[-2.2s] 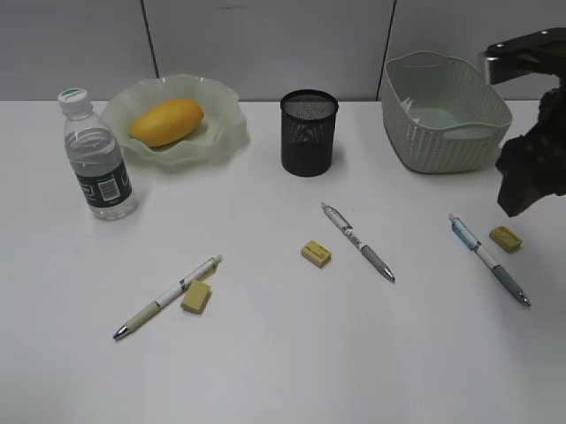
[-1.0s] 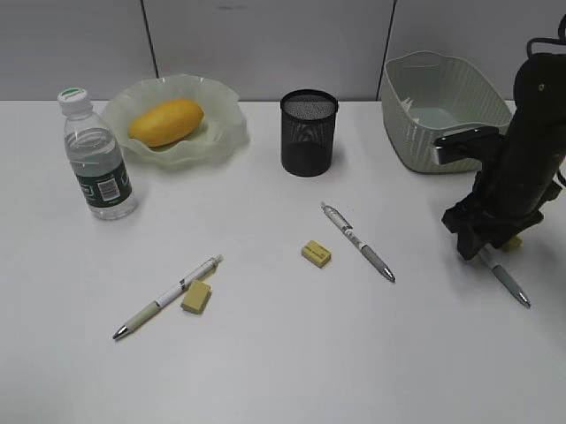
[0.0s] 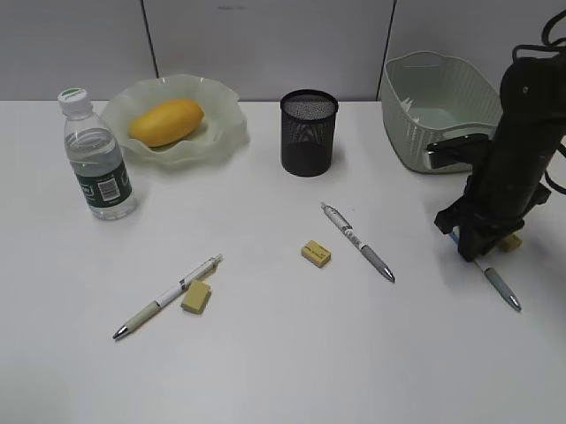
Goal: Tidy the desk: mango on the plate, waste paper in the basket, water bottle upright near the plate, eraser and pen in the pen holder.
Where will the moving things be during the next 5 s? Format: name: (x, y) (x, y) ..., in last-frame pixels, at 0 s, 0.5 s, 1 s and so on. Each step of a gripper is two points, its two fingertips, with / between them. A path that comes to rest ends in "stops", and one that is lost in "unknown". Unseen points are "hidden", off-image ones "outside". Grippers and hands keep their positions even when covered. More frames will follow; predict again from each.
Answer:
blue and white pen: (484, 266) (424, 166) (369, 70) (332, 11) (313, 54) (302, 109) (302, 122) stops
robot's right gripper: (469, 253)/(478, 250) (442, 203)/(451, 200) (347, 42)/(357, 40) outside (306, 49)/(315, 47) (293, 70)/(324, 64) (299, 91)/(333, 82) (383, 172)/(416, 156) (440, 123)/(483, 108) outside outside

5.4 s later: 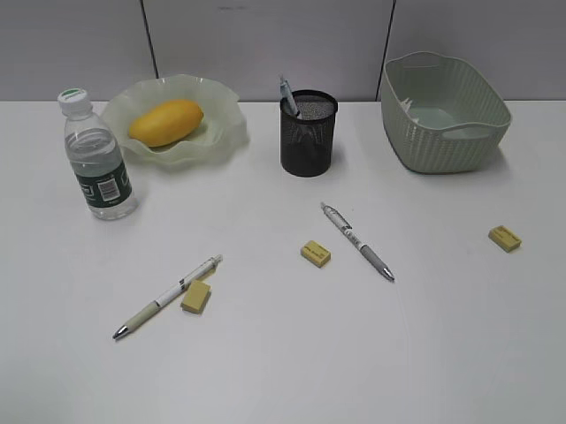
beige and white pen: (167, 298) (167, 298) (167, 298) (167, 298) (167, 298) (167, 298) (161, 296) (162, 294) (197, 192) (239, 64) (271, 23)
robot's left gripper: outside outside (16, 198)/(58, 221) (111, 245)/(145, 267) (128, 275)/(159, 297) (140, 284)/(169, 305) (147, 288)/(168, 307) (166, 293)/(172, 297) (175, 254)/(181, 259) (240, 61)/(247, 64) outside

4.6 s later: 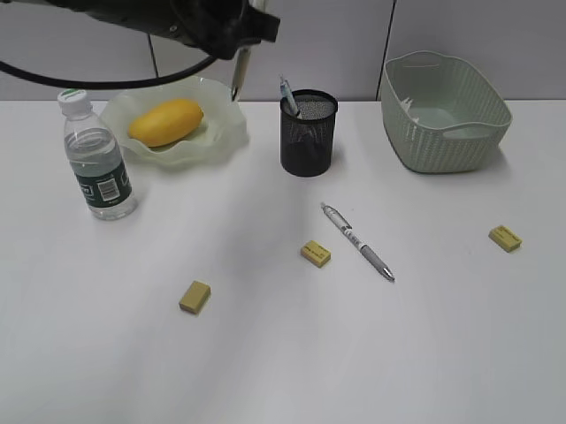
beige and white pen: (248, 39) (275, 30) (297, 52) (313, 72) (310, 121) stops
robot's left gripper: (249, 30)/(258, 32) outside (292, 32)/(299, 31) (310, 63)/(326, 65) (302, 28)/(337, 33) (235, 59)/(273, 70) (148, 127)/(183, 141) (39, 201)/(72, 219) outside outside outside

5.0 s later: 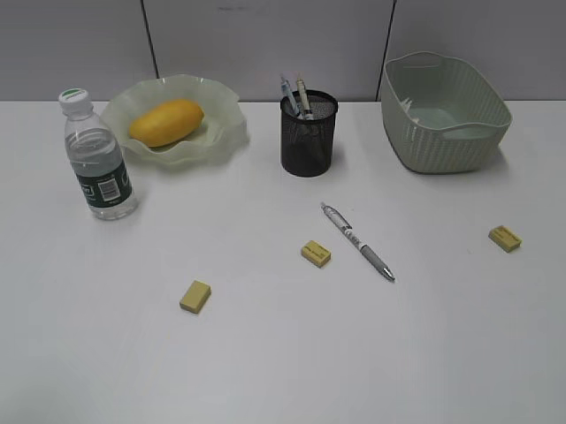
gray and white pen: (358, 242) (358, 242) (358, 242) (358, 242) (358, 242) (362, 242) (370, 242) (359, 178) (325, 33) (302, 18) (300, 76)
robot's right gripper: outside (507, 254)/(549, 232) (409, 206)/(442, 189) (356, 197)/(383, 186) (342, 231)/(368, 222) (347, 234)/(363, 229) (355, 232)/(364, 229) (356, 199)/(365, 196) (315, 22)/(325, 20) (294, 11)/(303, 10) (293, 66)/(302, 64)

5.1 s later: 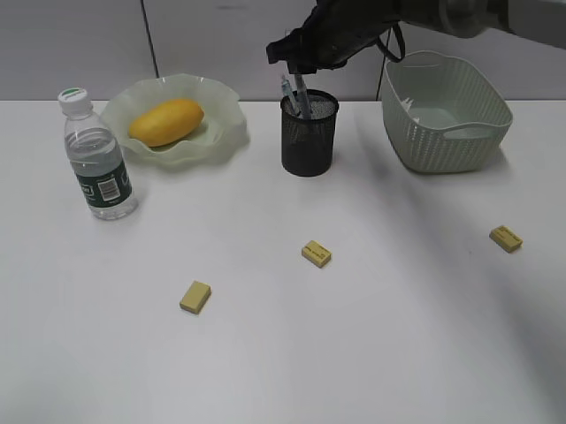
gray and white pen: (300, 86) (306, 119) stops
robot's left gripper: outside outside outside outside outside outside outside (25, 278)/(74, 304) (147, 250)/(195, 265) (166, 285)/(210, 300) (171, 283)/(212, 298)
robot's right gripper: (291, 67)/(305, 64) (295, 85)/(325, 79) (348, 134)/(379, 122) (393, 103)/(432, 93) (562, 191)/outside outside outside outside stops

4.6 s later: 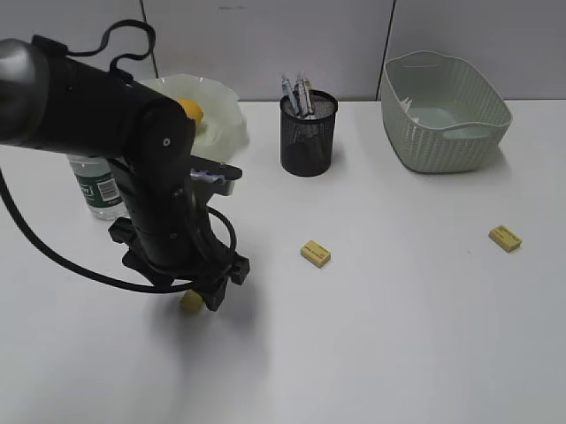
yellow eraser: (195, 297) (195, 297) (187, 296) (186, 272) (253, 109) hidden hidden hidden hidden hidden hidden
robot's left gripper: (171, 286)/(214, 302) (169, 285)/(209, 300) (181, 293)/(197, 299) (176, 288)/(192, 293) (257, 77)/(274, 79) (302, 42)/(318, 42) (299, 86)/(313, 87) (290, 78)/(324, 80) (260, 35)/(300, 38) (170, 96)/(213, 111) (126, 9)/(173, 22)

